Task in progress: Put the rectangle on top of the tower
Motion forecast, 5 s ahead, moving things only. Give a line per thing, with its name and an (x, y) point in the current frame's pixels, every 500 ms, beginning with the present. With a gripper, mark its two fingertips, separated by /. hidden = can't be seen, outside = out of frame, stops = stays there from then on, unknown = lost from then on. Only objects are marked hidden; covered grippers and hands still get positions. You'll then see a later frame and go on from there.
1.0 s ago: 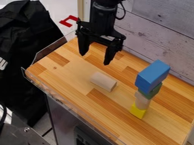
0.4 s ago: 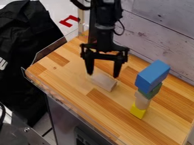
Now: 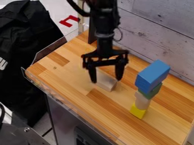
plain wooden rectangular block: (104, 81) (104, 81) (104, 81) (104, 81) (104, 80) (105, 79) (102, 75) (105, 33) (117, 13) (128, 29) (137, 39)
black robot gripper: (94, 83)/(119, 80) (96, 83)/(113, 75) (97, 84)/(109, 72) (95, 85)/(108, 74) (98, 85)/(109, 75) (100, 85)/(111, 75) (96, 80)/(109, 73) (96, 38)/(114, 37) (108, 13)/(127, 19) (119, 27)/(136, 36) (129, 37)/(144, 48)

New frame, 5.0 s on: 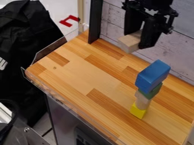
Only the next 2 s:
plain wooden rectangular block: (137, 39) (148, 54) (155, 62) (154, 65) (154, 65)
black robot gripper: (129, 37)/(144, 48) (141, 51)/(157, 63) (147, 58)/(162, 71) (139, 57)/(163, 73) (121, 23)/(149, 31)

